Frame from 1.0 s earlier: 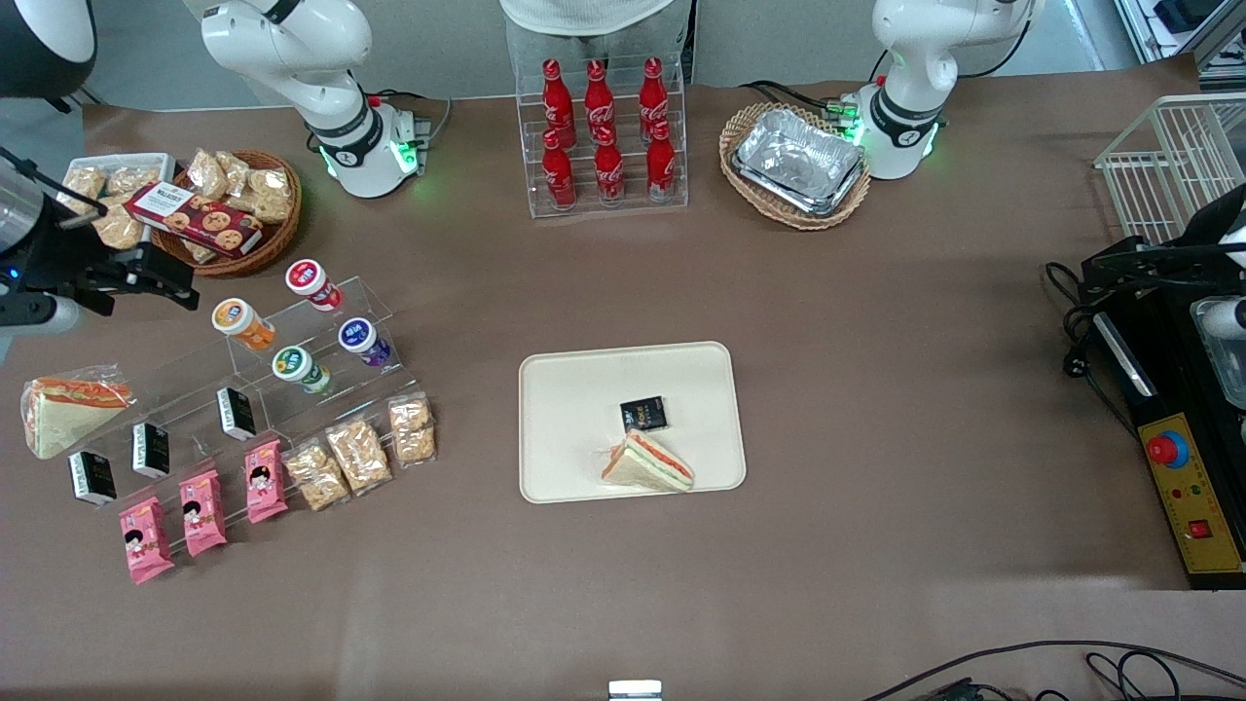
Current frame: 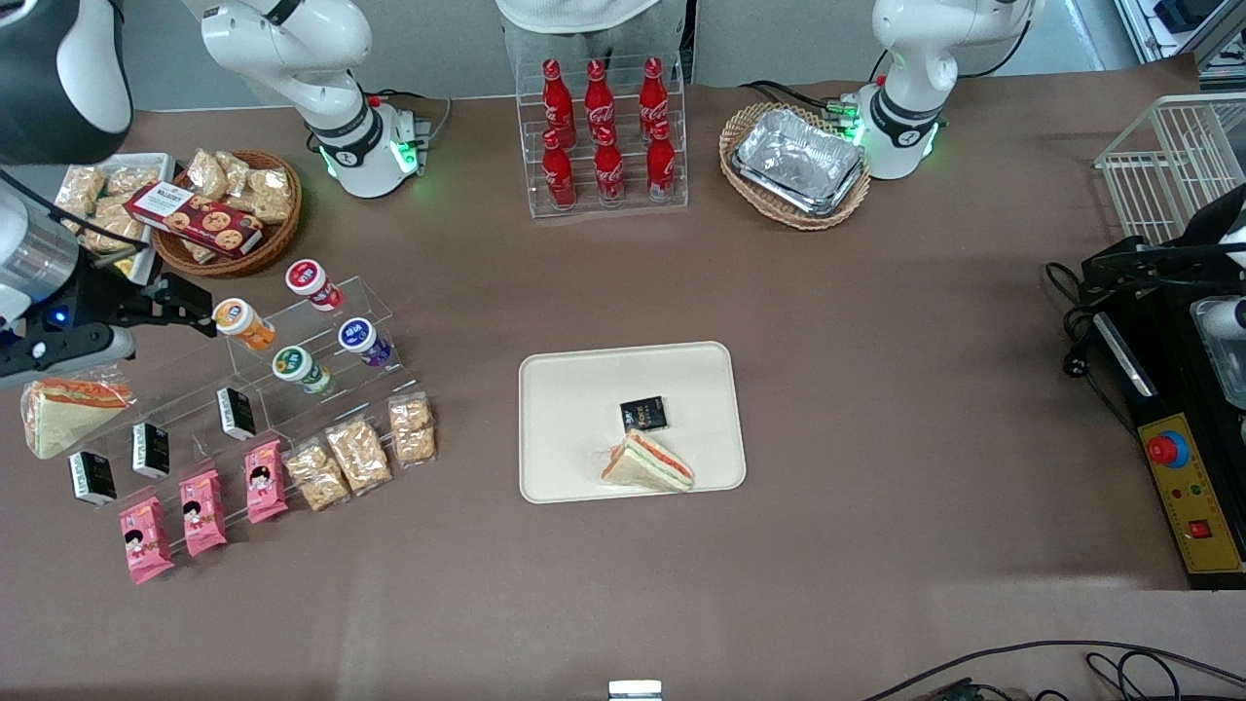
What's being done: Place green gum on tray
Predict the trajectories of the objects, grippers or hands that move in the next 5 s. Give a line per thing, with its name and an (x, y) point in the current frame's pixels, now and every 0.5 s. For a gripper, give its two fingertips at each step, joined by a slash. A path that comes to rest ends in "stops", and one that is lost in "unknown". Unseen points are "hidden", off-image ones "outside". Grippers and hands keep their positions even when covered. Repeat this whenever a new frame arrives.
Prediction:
green gum bottle: (300, 368) (300, 368) (300, 368) (300, 368) (300, 368) (300, 369) (294, 377) (263, 378) (296, 343) (330, 308) (404, 304)
gripper: (141, 352)/(214, 331) (195, 366)/(259, 343) (230, 379)/(287, 354) (255, 377)/(307, 353) (265, 375)/(316, 353) (274, 375)/(314, 357) (274, 382)/(307, 368) (240, 381)/(275, 365) (180, 330)/(220, 311) (227, 297)/(270, 284) (373, 283)/(416, 282)

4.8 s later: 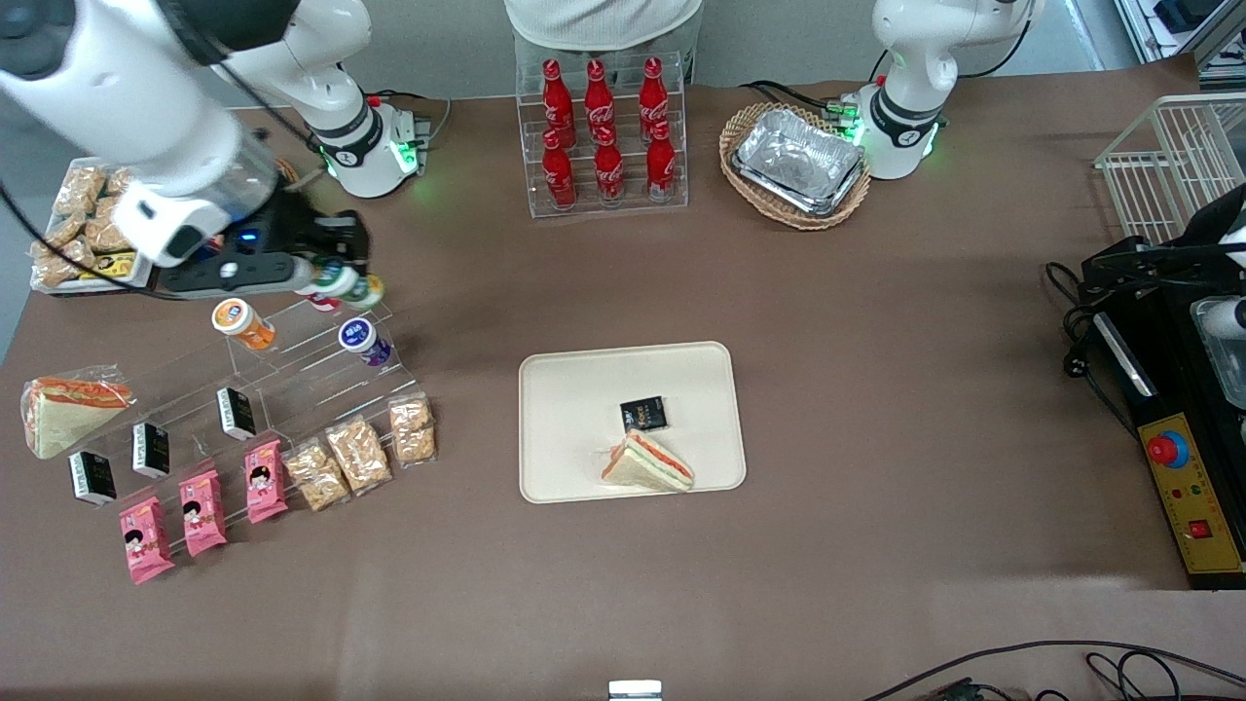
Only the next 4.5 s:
green gum bottle: (350, 286) (486, 332) (509, 350) (532, 369) (549, 382) stops
gripper: (320, 273)/(363, 268) (466, 316)/(506, 320) (521, 361)/(554, 365) (531, 368)/(563, 374) (538, 377)/(569, 384) (529, 375)/(577, 386) (511, 375)/(563, 385) (435, 319)/(500, 325) (263, 282)/(336, 277) (121, 301)/(191, 300)

